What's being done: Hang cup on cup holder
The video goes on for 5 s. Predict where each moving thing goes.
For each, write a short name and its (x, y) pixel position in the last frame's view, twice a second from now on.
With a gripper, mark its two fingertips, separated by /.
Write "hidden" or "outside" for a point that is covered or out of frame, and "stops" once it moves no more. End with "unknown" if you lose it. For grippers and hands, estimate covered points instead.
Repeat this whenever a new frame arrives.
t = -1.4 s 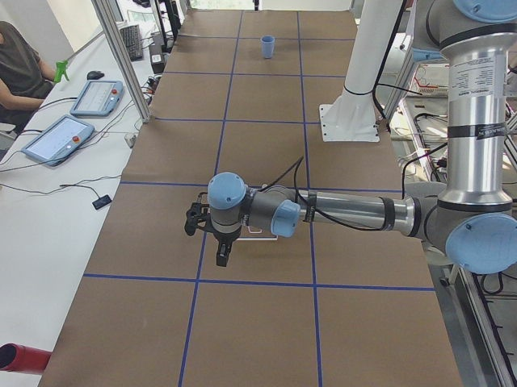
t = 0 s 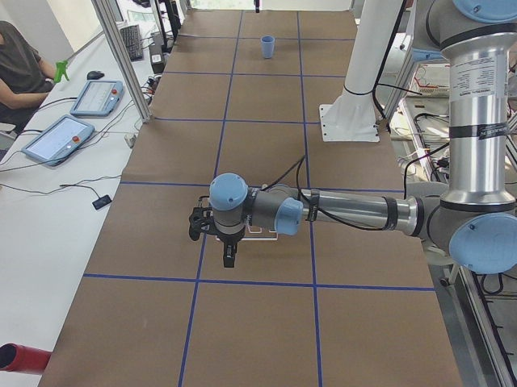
light blue cup: (267, 47) (267, 47) (267, 47) (267, 47) (267, 47) (267, 47) (267, 47) (266, 46) (264, 44) (259, 47) (252, 52)
robot's left gripper: (230, 262)/(234, 235) (235, 273)/(240, 246) (245, 285)/(248, 258) (246, 286)/(249, 259) (243, 283)/(246, 256) (242, 279)/(246, 252) (242, 278)/(246, 251) (241, 275)/(245, 249) (240, 272)/(245, 245) (236, 242)/(242, 216) (229, 192)/(233, 166)
robot's right gripper: (256, 11)/(254, 3) (256, 12)/(253, 4) (256, 14)/(254, 7) (257, 21)/(254, 14) (261, 29)/(257, 22) (265, 36)/(261, 29) (265, 39)/(261, 32) (264, 39)/(262, 36) (261, 34)/(261, 34) (254, 34)/(254, 34) (249, 44)/(249, 44)

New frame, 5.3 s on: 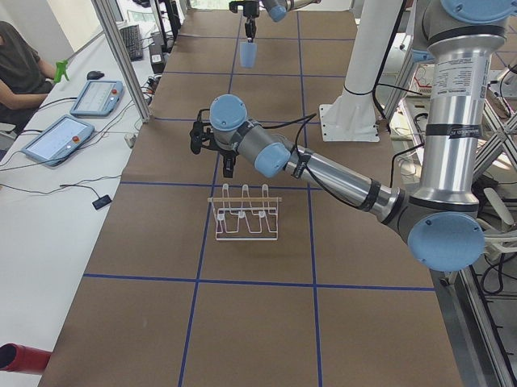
light blue cup: (248, 55) (252, 55) (255, 54) (257, 52) (258, 48) (263, 44) (269, 40) (272, 40) (274, 40) stops
robot's left gripper: (229, 160)/(232, 135) (227, 134)/(232, 110) (236, 115)/(237, 91) (248, 96)/(246, 73) (254, 87)/(248, 64) (261, 76)/(255, 54) (274, 68)/(267, 49) (277, 64)/(271, 45) (279, 62)/(273, 44) (280, 60)/(273, 42) (281, 57)/(275, 42)
robot's right gripper: (249, 45)/(249, 45) (251, 44)/(251, 45) (257, 47)/(257, 47) (260, 52)/(261, 52) (261, 47)/(262, 48) (266, 43)/(267, 44) (273, 39)/(273, 40) (277, 38)/(277, 39) (279, 39)/(279, 40) stops

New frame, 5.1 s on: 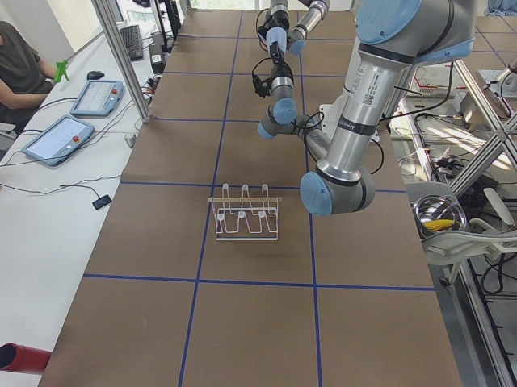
light blue cup: (276, 41) (266, 45) (255, 49) (244, 53) (222, 78) (199, 103) (194, 125) (205, 143) (216, 162) (222, 167) (224, 170)
robot's left gripper: (281, 56)/(275, 43) (281, 56)/(276, 44) (277, 57)/(271, 44) (251, 66)/(247, 51) (228, 89)/(225, 72) (204, 109)/(203, 92) (190, 131)/(191, 113) (202, 147)/(205, 133) (216, 161)/(220, 149) (221, 167)/(225, 154) (221, 169)/(225, 156)
robot's right gripper: (281, 42)/(282, 42) (277, 33)/(285, 44) (271, 23)/(281, 41) (262, 25)/(264, 43) (242, 28)/(241, 40) (233, 29)/(231, 35) (229, 31)/(227, 29) (228, 20)/(226, 16) (233, 15)/(230, 9) (238, 16)/(234, 10) (239, 16)/(235, 10)

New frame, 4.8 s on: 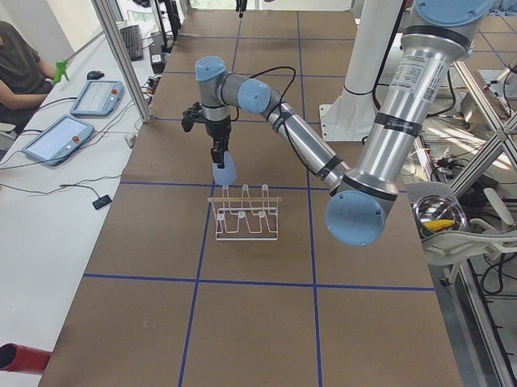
light blue cup: (224, 168) (224, 173) (225, 177) (226, 181) (226, 185) (227, 188) (228, 192) stops
robot's left gripper: (221, 168)/(225, 155) (219, 173)/(223, 160) (220, 177)/(224, 164) (223, 181)/(227, 168) (223, 186)/(227, 174) (221, 187)/(227, 170) (218, 173)/(225, 156) (215, 169)/(223, 152) (205, 179)/(216, 161) (206, 203)/(217, 183) (208, 234)/(218, 211)
robot's right gripper: (239, 16)/(235, 10) (239, 16)/(235, 10) (239, 15)/(236, 10) (239, 15)/(236, 10) (239, 15)/(236, 10) (239, 15)/(236, 10) (240, 18)/(236, 12) (239, 19)/(235, 13) (233, 10)/(230, 3) outside outside

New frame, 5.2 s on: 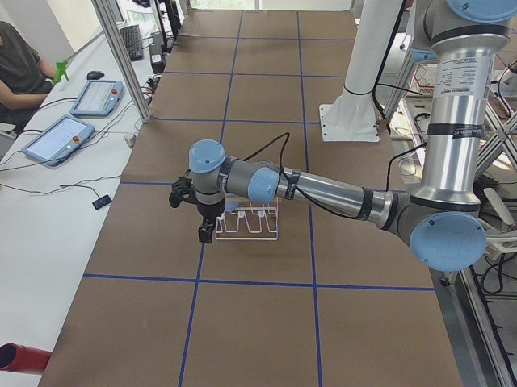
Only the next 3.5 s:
robot's left gripper: (209, 240)/(218, 216) (213, 245)/(220, 219) (216, 242)/(222, 216) (216, 252)/(221, 225) (218, 261)/(223, 233) (224, 260)/(229, 232) (223, 261)/(229, 233) (225, 269)/(230, 240)
robot's right gripper: outside outside (249, 1)/outside (249, 6)/outside (248, 7)/(244, 0) (250, 6)/outside stops

